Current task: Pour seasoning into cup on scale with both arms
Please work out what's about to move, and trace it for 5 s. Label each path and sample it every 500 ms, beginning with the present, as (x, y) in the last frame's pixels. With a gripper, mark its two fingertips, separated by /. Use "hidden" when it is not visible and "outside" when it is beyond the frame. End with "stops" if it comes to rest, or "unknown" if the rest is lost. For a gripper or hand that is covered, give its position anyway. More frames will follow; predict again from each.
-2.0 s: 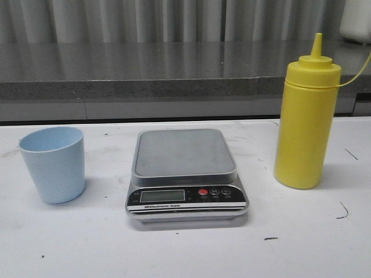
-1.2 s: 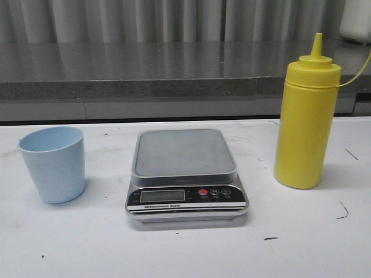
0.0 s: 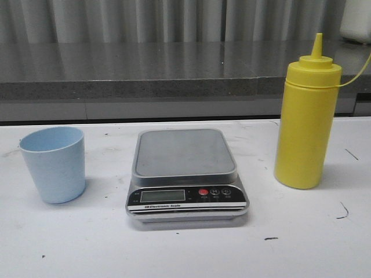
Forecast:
light blue cup: (54, 164) (54, 164) (54, 164) (54, 164) (54, 164) (55, 164) (69, 126) (119, 125) (168, 123) (189, 122) (190, 122)
robot's left gripper: outside outside outside outside/(32, 5) (63, 120)/(105, 132) (78, 169)/(97, 177) (95, 127)/(96, 128) (180, 88)/(182, 89) (209, 114)/(212, 115) (199, 105)/(223, 114) (165, 51)/(171, 52)

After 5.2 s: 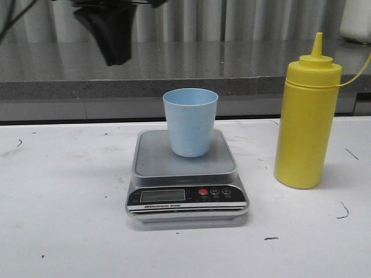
robot's left gripper: (116, 59)/(116, 59) outside outside stops
robot's right gripper: outside outside outside outside outside outside (333, 152)/outside (301, 142)/(342, 144) (290, 156)/(329, 157) (273, 121)/(310, 123) (270, 140)/(303, 141)

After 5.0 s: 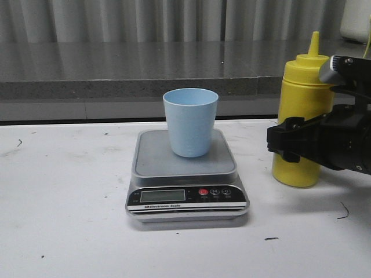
yellow squeeze bottle: (304, 117) (287, 86) (271, 55) (256, 26) (248, 12) (256, 9) (276, 17) (285, 27) (299, 61) (312, 116) (309, 117)
robot's right gripper: (270, 140)/(303, 141) (268, 116)/(302, 110) (254, 57)/(276, 27) (260, 34)/outside (260, 14)/outside (253, 18)/outside (253, 36)/(286, 29) (252, 37)/(284, 40) (285, 102)/(322, 99) (279, 134)/(315, 133) (273, 129)/(313, 128)

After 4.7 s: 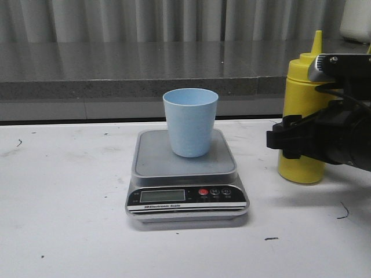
robot's right gripper: (276, 135)/(311, 134) (276, 138)/(316, 136) (300, 183)/(344, 177) (348, 209)/(348, 209) outside outside outside outside stops

